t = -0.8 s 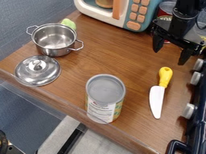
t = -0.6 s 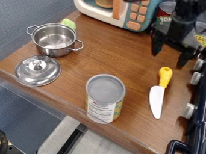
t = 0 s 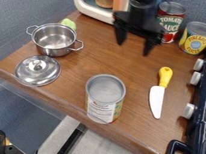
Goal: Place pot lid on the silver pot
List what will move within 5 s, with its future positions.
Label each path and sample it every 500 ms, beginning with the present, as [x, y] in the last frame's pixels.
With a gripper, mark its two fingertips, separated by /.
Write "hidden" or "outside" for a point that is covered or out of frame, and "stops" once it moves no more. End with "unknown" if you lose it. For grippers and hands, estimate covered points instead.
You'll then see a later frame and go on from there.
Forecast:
silver pot lid: [38, 70] [38, 70] [38, 70] [38, 70] [39, 69] [51, 71] [70, 79] [67, 45] [64, 22] [58, 32] [57, 34]
black robot gripper: [120, 45]/[145, 55] [72, 40]/[98, 49] [39, 52]/[65, 60] [25, 60]/[47, 67] [29, 64]/[43, 69] [45, 66]/[54, 69] [65, 75]/[73, 77] [61, 42]/[70, 44] [58, 18]/[67, 21] [53, 30]/[61, 32] [52, 31]/[60, 32]

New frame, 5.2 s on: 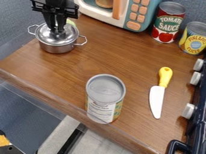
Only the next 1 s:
black robot gripper: [52, 31]/[61, 32] [47, 28]/[64, 31] [43, 25]/[67, 30]

